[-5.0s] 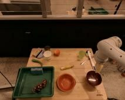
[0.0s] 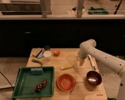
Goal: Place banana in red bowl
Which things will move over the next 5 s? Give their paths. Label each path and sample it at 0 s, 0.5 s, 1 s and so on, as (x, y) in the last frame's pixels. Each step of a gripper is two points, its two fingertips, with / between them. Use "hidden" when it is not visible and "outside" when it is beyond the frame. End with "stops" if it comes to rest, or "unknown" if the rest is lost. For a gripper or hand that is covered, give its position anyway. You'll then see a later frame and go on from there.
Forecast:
robot's right gripper: (81, 66)/(78, 55) (79, 67)/(77, 56) (78, 67)/(76, 57) (77, 68)/(75, 57) (76, 68)/(73, 58) (73, 70)/(70, 59) (71, 71)/(66, 61) (70, 72)/(65, 62) (71, 72)/(66, 63) (70, 69)/(68, 66) (70, 67)/(69, 67)

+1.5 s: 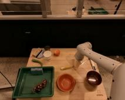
small yellow banana: (67, 68) (67, 68) (67, 68) (67, 68) (67, 68) (67, 68) (67, 68) (67, 68) (67, 69) (67, 70) (67, 71)
robot's right gripper: (77, 68)/(75, 57) (76, 68)/(73, 58) (73, 70)/(70, 59) (71, 71)/(66, 61) (70, 72)/(65, 62) (71, 72)/(66, 63) (70, 69)/(68, 66) (70, 67)/(69, 67) (70, 66)/(70, 65) (72, 65)/(71, 65) (72, 67)/(72, 66)

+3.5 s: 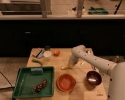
small yellow banana: (67, 68) (67, 69) (67, 70) (67, 71) (67, 72) (67, 74) (67, 75) (67, 76) (67, 77) (67, 78) (67, 80)
robot's right gripper: (70, 67)/(69, 67) (70, 66)/(70, 65) (72, 65)/(71, 65) (72, 67)/(72, 66) (73, 70)/(72, 69) (73, 71)/(73, 71) (73, 74)/(72, 73) (72, 76)/(71, 75) (71, 76)/(70, 76) stops

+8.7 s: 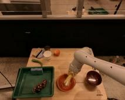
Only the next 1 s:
robot's right gripper: (71, 77)/(69, 76) (73, 79)/(64, 74) (74, 80)/(61, 73)

